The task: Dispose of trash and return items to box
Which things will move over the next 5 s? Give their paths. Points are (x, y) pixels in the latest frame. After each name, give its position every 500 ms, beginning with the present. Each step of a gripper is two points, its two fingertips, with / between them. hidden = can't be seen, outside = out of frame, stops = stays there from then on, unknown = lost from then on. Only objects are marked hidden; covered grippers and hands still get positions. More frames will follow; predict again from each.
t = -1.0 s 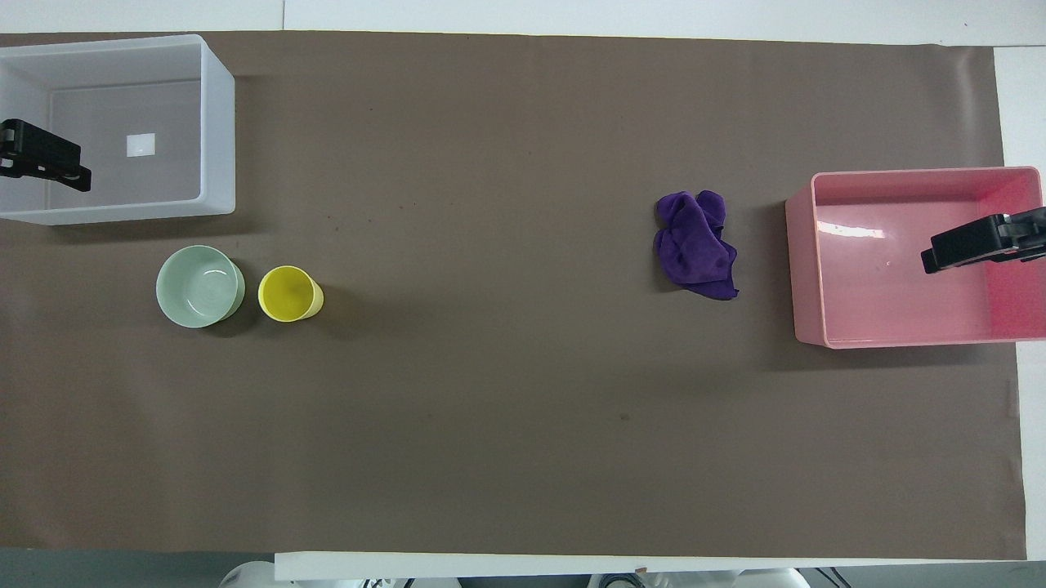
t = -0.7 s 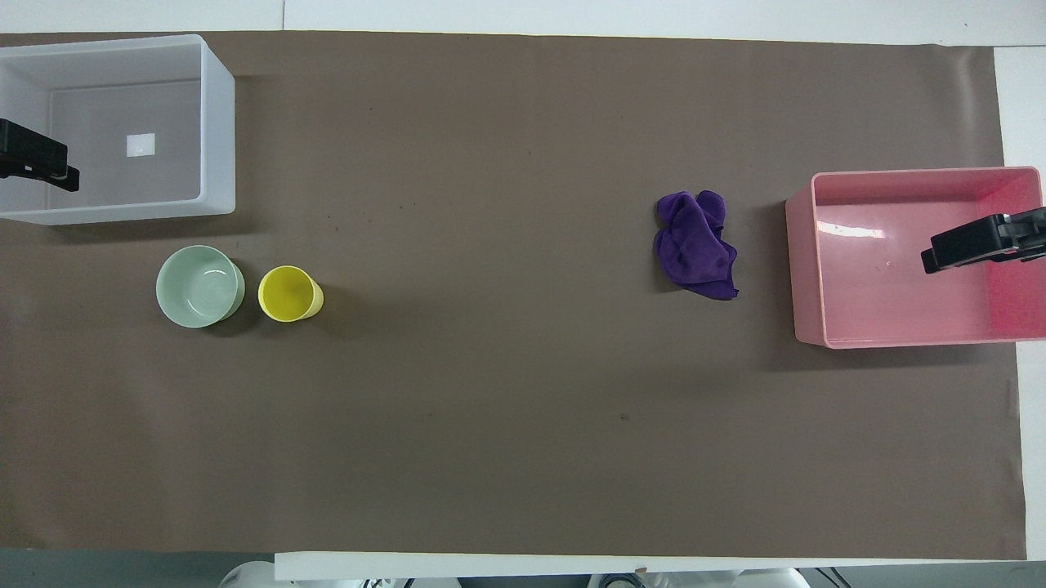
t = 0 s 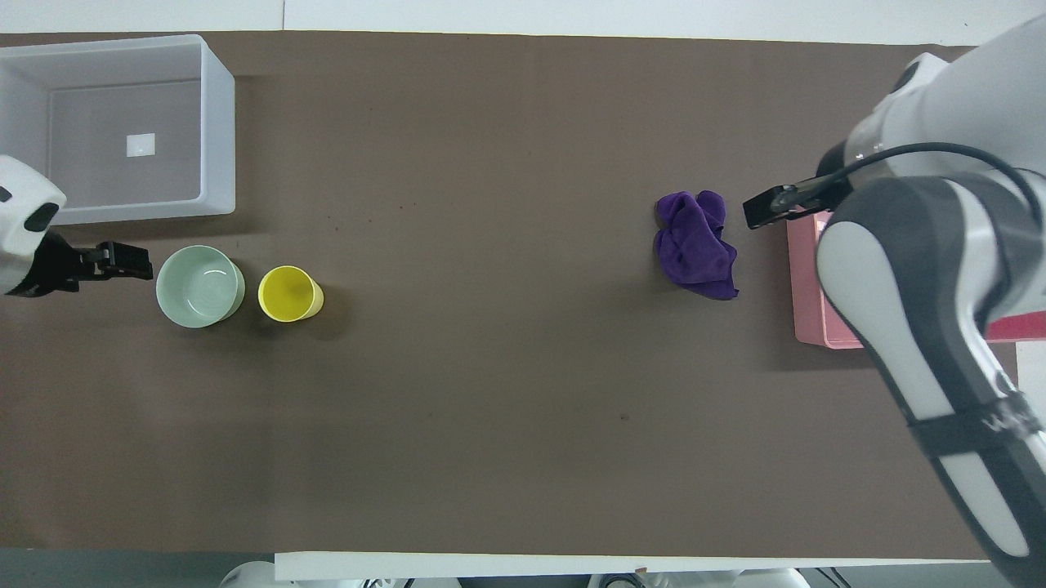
pale green bowl: (199, 286) (199, 286) (201, 290) (127, 198) (127, 141) (154, 133) stops
yellow cup: (289, 294) (289, 294) (289, 294) (289, 294) (289, 294) (289, 294) (289, 294) (289, 294) (288, 295) (242, 246) (97, 141)
purple cloth: (695, 245) (695, 245) (697, 241) (743, 226) (861, 222) (909, 244) (883, 260) (869, 267) stops
robot's left gripper: (147, 272)/(79, 284) (196, 303)/(142, 315) (176, 306)/(169, 308) (42, 234)/(40, 235) (101, 150)/(99, 151) (122, 131)/(99, 143) (170, 201)/(104, 222) (284, 288)/(228, 305) (267, 301)/(251, 306) (217, 259)/(215, 260) (59, 147)/(58, 148)
robot's right gripper: (825, 205)/(755, 220) (735, 227)/(678, 240) (705, 245)/(681, 249) (728, 231)/(724, 232) (895, 216)/(889, 216) (960, 247)/(955, 247) (898, 258)/(892, 258) (929, 236)/(876, 240) (918, 209)/(845, 219) (981, 245)/(896, 257) (1005, 299)/(917, 313)

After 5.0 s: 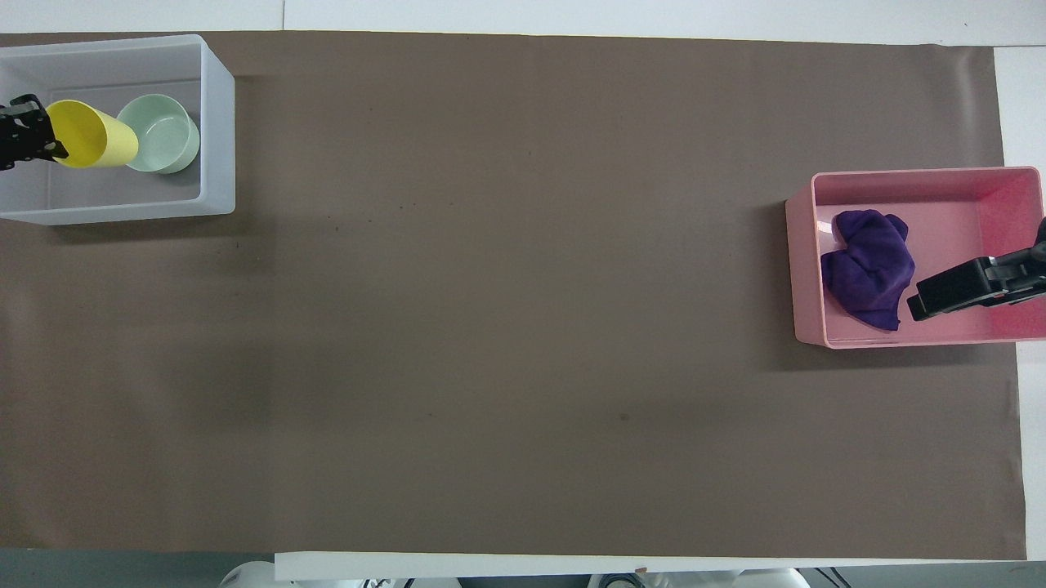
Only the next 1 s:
yellow cup: (90, 136) (131, 138) (140, 139)
robot's left gripper: (60, 145)/(59, 146) (124, 147)/(113, 153) (99, 135)/(38, 167)

